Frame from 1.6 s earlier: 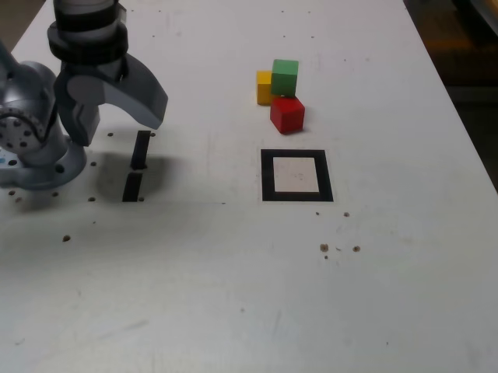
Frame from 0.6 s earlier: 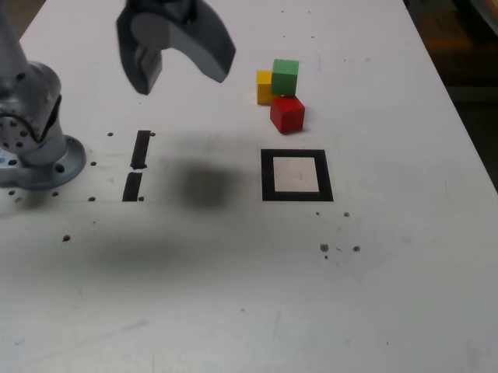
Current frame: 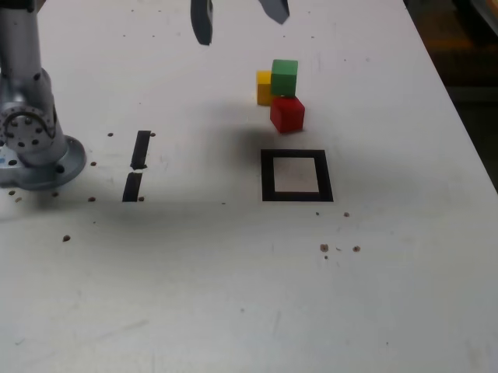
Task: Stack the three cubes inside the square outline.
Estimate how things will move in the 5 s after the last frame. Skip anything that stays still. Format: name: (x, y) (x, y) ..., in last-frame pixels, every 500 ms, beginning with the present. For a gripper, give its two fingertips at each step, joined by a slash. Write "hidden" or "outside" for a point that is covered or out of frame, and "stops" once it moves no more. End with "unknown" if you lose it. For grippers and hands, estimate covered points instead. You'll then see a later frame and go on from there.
green cube: (285, 78) (285, 78) (288, 77) (303, 76) (318, 74) (335, 78) (355, 103) (357, 113) (356, 122) (356, 127) (356, 127)
gripper: (283, 46)/(215, 37) (298, 66)/(238, 56) (307, 73)/(255, 66) (297, 85)/(260, 79) (288, 76)/(272, 74) (344, 89)/(329, 87) (362, 111)/(347, 109) (391, 130)/(339, 120) (395, 96)/(330, 87) (323, 100)/(260, 97) (317, 112)/(263, 115)

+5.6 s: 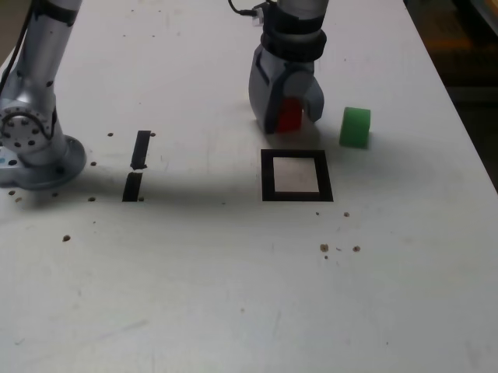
red cube: (286, 114) (286, 91) (291, 124) (297, 163) stops
yellow cube: hidden (265, 85) (265, 85) (265, 85) (265, 85) (265, 85) (265, 85) (265, 85) (265, 74) (274, 81) (289, 121)
gripper: (292, 126)/(270, 127) (282, 97)/(269, 97) (292, 152)/(279, 151) (297, 177)/(283, 176) (335, 186)/(271, 176) (308, 89)/(241, 78) (285, 81)/(231, 66) (282, 93)/(247, 81) (266, 94)/(257, 91) (269, 69)/(260, 67) (283, 138)/(272, 136)

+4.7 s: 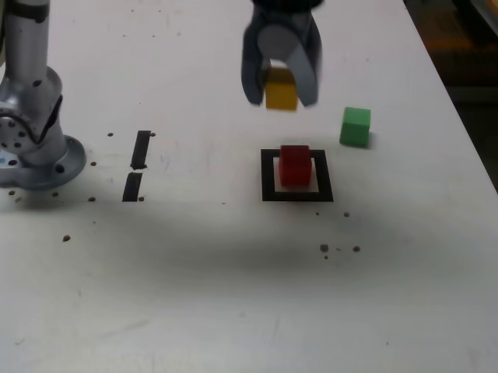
green cube: (356, 127) (356, 127) (356, 127) (356, 127) (356, 127) (356, 127) (356, 127) (356, 127) (356, 127) (358, 123) (361, 119)
yellow cube: (281, 89) (294, 143) (296, 143) stops
gripper: (279, 99)/(270, 97) (289, 154)/(279, 153) (291, 155)/(281, 154) (306, 156)/(284, 153) (338, 163)/(281, 153) (336, 130)/(267, 119) (396, 83)/(329, 65) (391, 136)/(336, 111) (379, 152)/(341, 134) (372, 152)/(350, 142) (363, 133)/(350, 128)

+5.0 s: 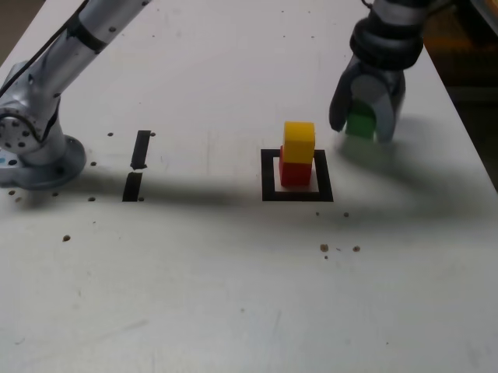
green cube: (361, 119) (342, 81) (312, 100) (301, 105) (302, 110) (302, 115) (302, 119) stops
gripper: (363, 133)/(350, 128) (344, 82)/(331, 79) (299, 115)/(288, 113) (296, 122)/(283, 119) (301, 123)/(284, 119) (317, 140)/(280, 131) (349, 147)/(279, 129) (322, 87)/(243, 75) (213, 77)/(136, 69) (176, 131)/(104, 118) (156, 148)/(86, 134)

